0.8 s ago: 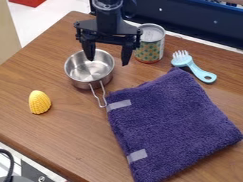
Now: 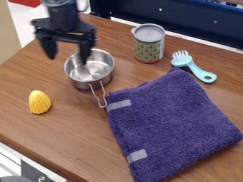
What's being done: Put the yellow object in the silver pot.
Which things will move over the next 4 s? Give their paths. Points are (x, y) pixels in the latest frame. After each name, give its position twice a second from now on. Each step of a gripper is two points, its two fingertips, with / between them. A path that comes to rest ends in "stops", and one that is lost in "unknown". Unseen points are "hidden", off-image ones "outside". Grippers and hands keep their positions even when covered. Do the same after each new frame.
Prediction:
yellow toy corn: (39, 102) (39, 102) (39, 102) (40, 102) (41, 103) (45, 77) (69, 66) (87, 58) (88, 64)
black robot gripper: (52, 59)/(84, 64) (38, 76)/(68, 81) (23, 93)/(53, 98) (21, 105)/(50, 110) (32, 106)/(53, 110) (34, 82)/(58, 82) (58, 71)/(81, 70) (77, 62)/(99, 60) (76, 63)/(101, 61)

